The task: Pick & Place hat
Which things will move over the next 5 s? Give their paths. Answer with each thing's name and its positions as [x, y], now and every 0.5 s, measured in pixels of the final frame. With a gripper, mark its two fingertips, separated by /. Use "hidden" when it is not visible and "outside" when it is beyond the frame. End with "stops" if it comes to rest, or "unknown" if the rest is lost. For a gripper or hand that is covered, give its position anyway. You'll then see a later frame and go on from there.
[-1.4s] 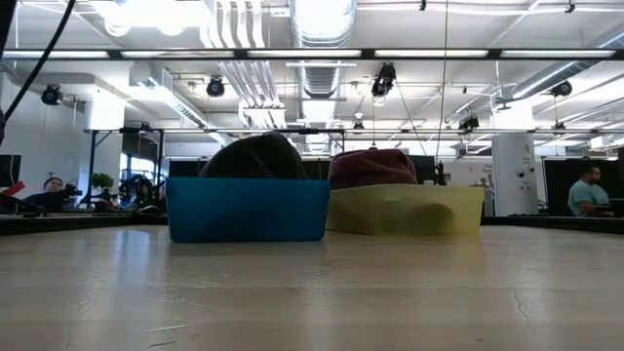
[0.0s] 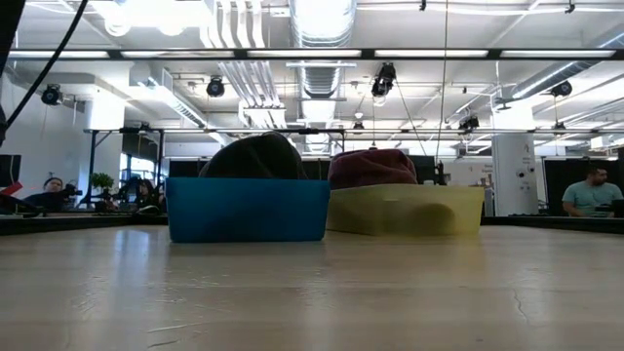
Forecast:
dark baseball cap: hidden hidden hidden hidden [311, 25] [275, 70] [262, 105] [250, 139] [257, 150] [264, 160] [262, 168]
blue plastic bin: [248, 210] [248, 210] [248, 210] [248, 210] [248, 210] [251, 210] [258, 210] [265, 210] [263, 210] [261, 210] [258, 210]
dark olive hat: [253, 177] [253, 177] [253, 177] [253, 177] [253, 177] [256, 179] [262, 181] [268, 184] hidden hidden hidden
robot's left gripper: outside outside outside outside outside outside outside [191, 8]/outside stops
robot's right gripper: outside outside outside outside [332, 1]/[332, 1] [280, 74]/[280, 75] [272, 129]/[272, 129] [281, 160]/[281, 161] [303, 154]/[306, 162] [310, 177]/[314, 180] [308, 176]/[311, 176]

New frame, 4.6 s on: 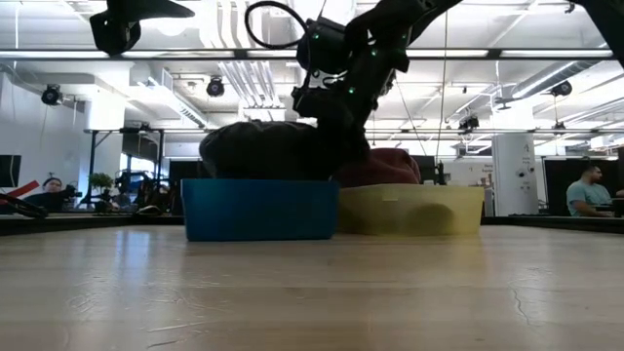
dark baseball cap: [265, 162] [262, 170] [258, 177] stops
robot's left gripper: [194, 9]/outside [194, 8]/outside outside outside outside outside [182, 39]/[169, 14] [173, 59]/[160, 35] [171, 93]/[160, 71] stops
robot's right gripper: [310, 181]/[314, 183] [309, 173]/[313, 173] [314, 132]/[316, 133] [360, 18]/[360, 21] outside outside [483, 24]/[480, 29] [489, 63]/[487, 68] [506, 51]/[502, 56] [506, 55]/[502, 60] [508, 77]/[504, 81]

